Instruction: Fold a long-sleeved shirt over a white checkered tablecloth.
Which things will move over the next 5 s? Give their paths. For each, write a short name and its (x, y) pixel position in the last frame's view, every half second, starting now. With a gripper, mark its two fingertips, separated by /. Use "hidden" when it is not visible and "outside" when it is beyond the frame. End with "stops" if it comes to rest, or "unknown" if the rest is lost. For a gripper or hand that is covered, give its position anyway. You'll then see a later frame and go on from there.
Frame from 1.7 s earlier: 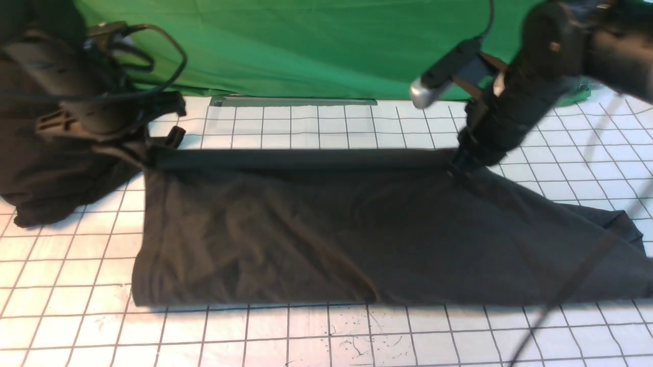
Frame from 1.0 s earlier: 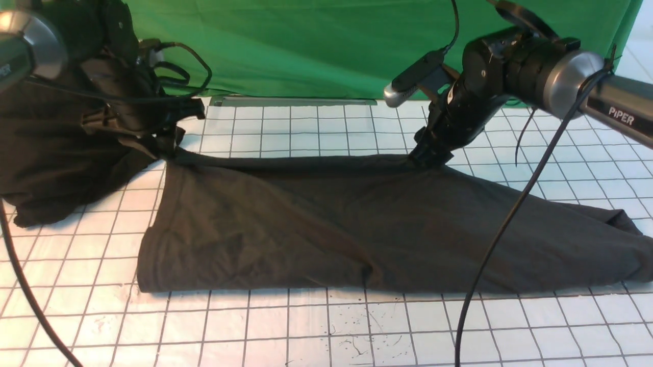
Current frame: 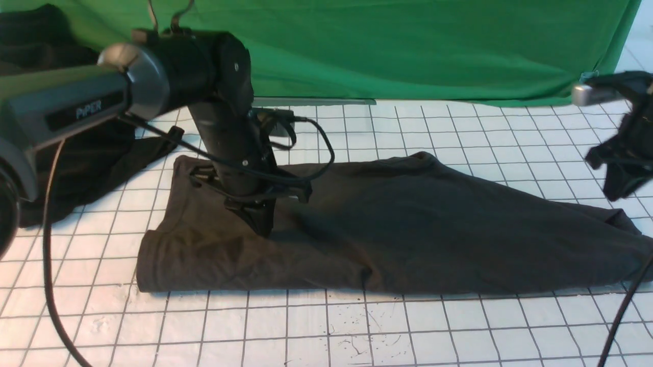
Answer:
robot's left gripper: (266, 229)/(266, 229) (263, 237)/(264, 237) (262, 239)/(263, 239) (259, 243)/(260, 243) (261, 231)/(261, 231) (252, 222)/(252, 222) (206, 275)/(206, 275) (188, 320)/(188, 320) (200, 236)/(200, 236) (183, 278)/(183, 278) (161, 276)/(161, 276)
robot's right gripper: (606, 194)/(614, 193) (588, 234)/(609, 232) (612, 198)/(613, 198) (614, 195)/(638, 189) (603, 155)/(604, 155) (414, 179)/(414, 179) (430, 148)/(431, 148) (597, 101)/(598, 101) (620, 176)/(621, 176) outside (626, 240)/outside

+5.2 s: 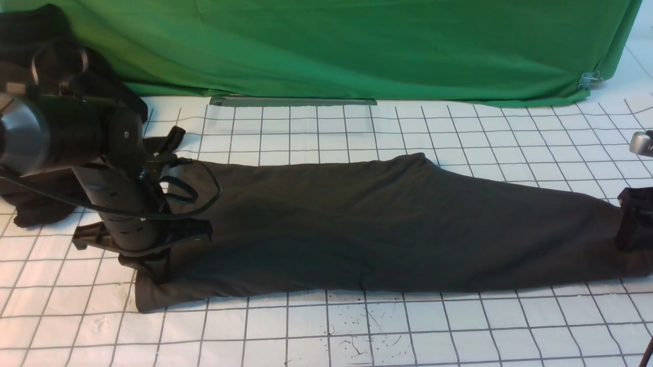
dark long-sleeved shirt: (369, 229) (369, 230) (369, 231) (369, 231) (379, 228) (351, 227) (294, 227) (278, 231) (275, 232) stops
robot's left gripper: (161, 277)/(162, 277) (163, 277)/(164, 277) (166, 277)/(166, 277) (147, 247)/(148, 247) (124, 225)/(124, 225) (127, 213)/(127, 213) (129, 208)/(130, 208) (119, 192)/(120, 192) (118, 194)/(118, 194) (188, 224)/(188, 224) (158, 288)/(158, 288)
robot's right gripper: (621, 245)/outside (647, 256)/(649, 256) (646, 257)/outside (616, 240)/outside (624, 234)/(628, 235) (514, 154)/(518, 154) (268, 160)/(272, 160) (175, 203)/(183, 203) (173, 174)/(205, 169) (374, 180)/(375, 179) (392, 275)/(393, 274)

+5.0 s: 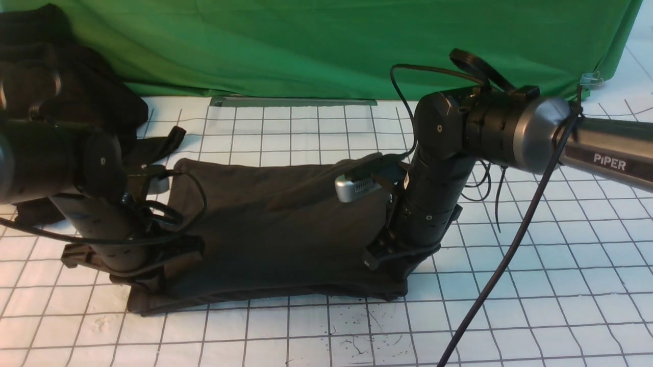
robot's left gripper: (158, 288)/(158, 288) (179, 231)/(179, 231) (194, 282)/(194, 282) (131, 217)/(131, 217) outside outside outside outside outside outside/(0, 336) outside/(0, 336)
robot's right gripper: (393, 275)/(394, 275) (358, 214)/(359, 214) (370, 282)/(370, 282) (434, 87)/(435, 87) outside outside outside outside outside outside outside

